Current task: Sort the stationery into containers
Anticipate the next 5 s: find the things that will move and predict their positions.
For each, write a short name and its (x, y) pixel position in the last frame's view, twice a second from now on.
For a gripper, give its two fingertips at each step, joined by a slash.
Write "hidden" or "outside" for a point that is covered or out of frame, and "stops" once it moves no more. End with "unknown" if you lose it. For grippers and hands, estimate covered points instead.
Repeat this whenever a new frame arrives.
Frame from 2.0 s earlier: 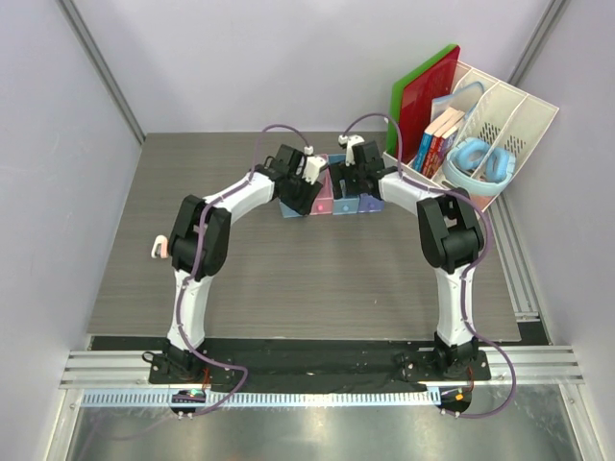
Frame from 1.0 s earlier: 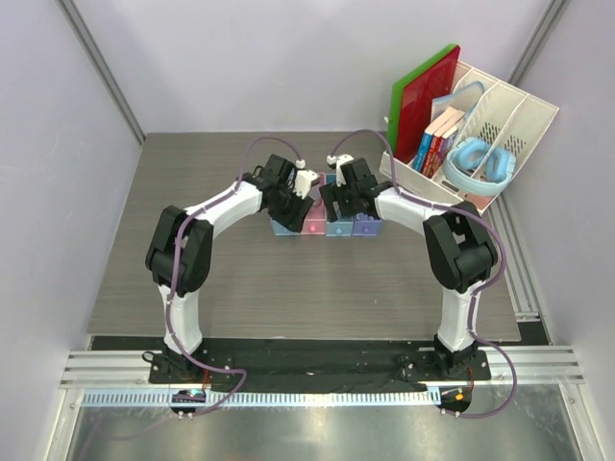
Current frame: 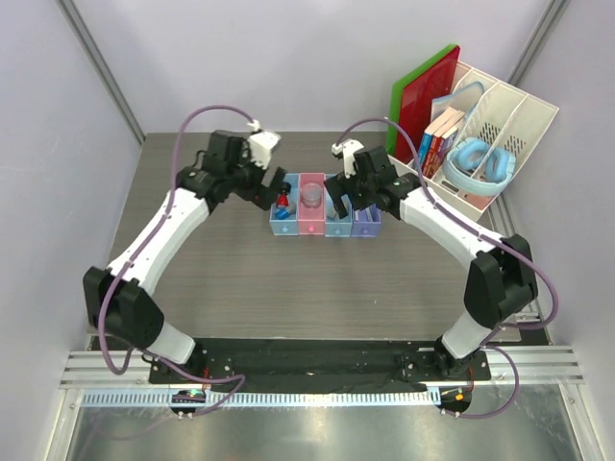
small pink stapler: hidden (160, 247) (160, 247) (163, 247) (175, 250) (187, 253) (212, 246) (249, 233) (298, 241) (306, 245) (305, 249)
robot's left gripper: (248, 179)/(276, 197) (165, 224)/(197, 229) (143, 250)/(174, 253) (148, 258)/(176, 259) (155, 251)/(172, 253) (176, 255)/(184, 258) (208, 257)/(210, 262) (250, 231)/(250, 238) (294, 242)/(292, 249) (302, 246)/(300, 254) (301, 255)/(299, 263)
robot's right gripper: (336, 208)/(363, 192) (355, 211)/(382, 190) (358, 216)/(386, 194) (361, 222)/(388, 200) (361, 225)/(389, 203) (358, 225)/(384, 203) (336, 234)/(357, 208) (317, 252)/(324, 217) (321, 270)/(314, 240) (312, 271)/(302, 245) (306, 260)/(303, 253)

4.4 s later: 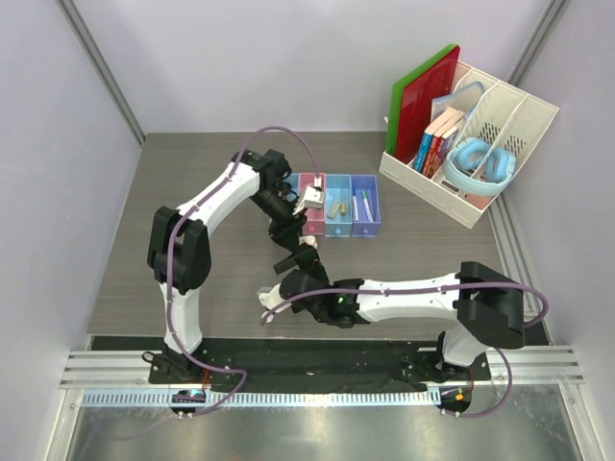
small pink stapler: (307, 245) (305, 248) (304, 251) (303, 255) (302, 258) (301, 261) hidden (306, 160) (304, 176) (307, 193) (309, 202)
robot's left gripper: (301, 245)/(299, 253) (301, 255)/(299, 262) (299, 257)/(297, 265) (298, 251)/(293, 272) (293, 245)/(289, 266) (279, 241)/(276, 265) (237, 226)/(244, 245) (241, 249)/(249, 263) stops
robot's right gripper: (312, 271)/(302, 245) (307, 262)/(302, 251) (305, 260)/(302, 254) (304, 260)/(302, 254) (304, 264)/(302, 258) (305, 266)/(303, 260) (297, 250)/(297, 242) (313, 183)/(318, 177) (307, 182)/(312, 177) (310, 196)/(315, 192) (313, 205)/(317, 201)

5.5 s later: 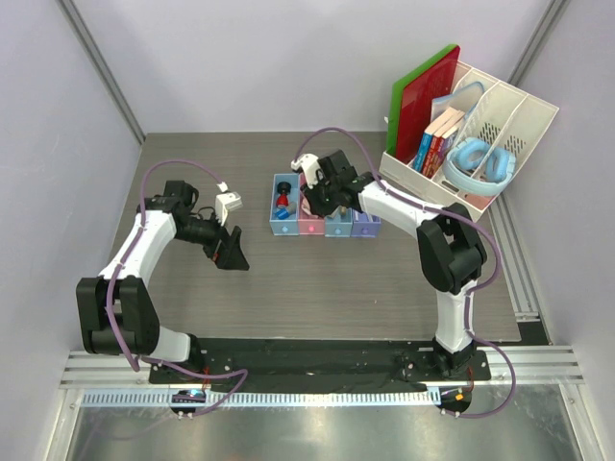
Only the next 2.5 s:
robot's left gripper: (237, 250)/(249, 266) (237, 250)/(249, 267) (237, 250)/(249, 267) (237, 251)/(248, 269) (237, 249)/(249, 265) (222, 225)/(242, 237)
robot's right gripper: (313, 211)/(317, 207) (311, 215)/(316, 210) (311, 214)/(315, 210) (310, 215)/(316, 208) (312, 203)/(319, 196) (335, 175)/(365, 152)

